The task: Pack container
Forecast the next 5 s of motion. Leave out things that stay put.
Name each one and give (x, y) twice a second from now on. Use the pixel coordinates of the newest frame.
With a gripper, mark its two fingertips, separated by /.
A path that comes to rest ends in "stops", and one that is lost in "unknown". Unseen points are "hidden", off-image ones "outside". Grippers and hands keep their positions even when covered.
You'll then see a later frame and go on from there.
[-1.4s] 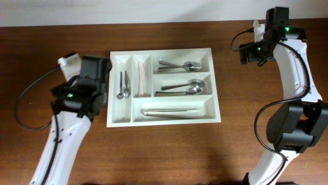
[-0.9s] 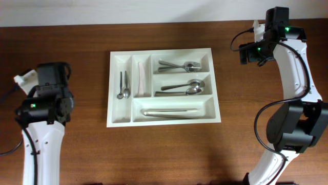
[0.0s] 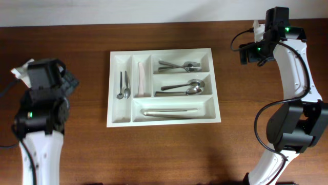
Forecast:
robot's left gripper: (36, 96)/(61, 75) (45, 103)/(76, 90) (71, 122)/(98, 114) (74, 120)/(102, 114) (77, 120)/(105, 116) stops
robot's right gripper: (241, 58)/(266, 55) (241, 58)/(266, 55) (241, 58)/(266, 55) (241, 58)/(266, 55) (241, 58)/(266, 55) (241, 58)/(266, 55) (243, 55)/(268, 52) (256, 52)/(290, 47) (228, 93)/(260, 84) (219, 119)/(245, 109) (221, 120)/(247, 112)

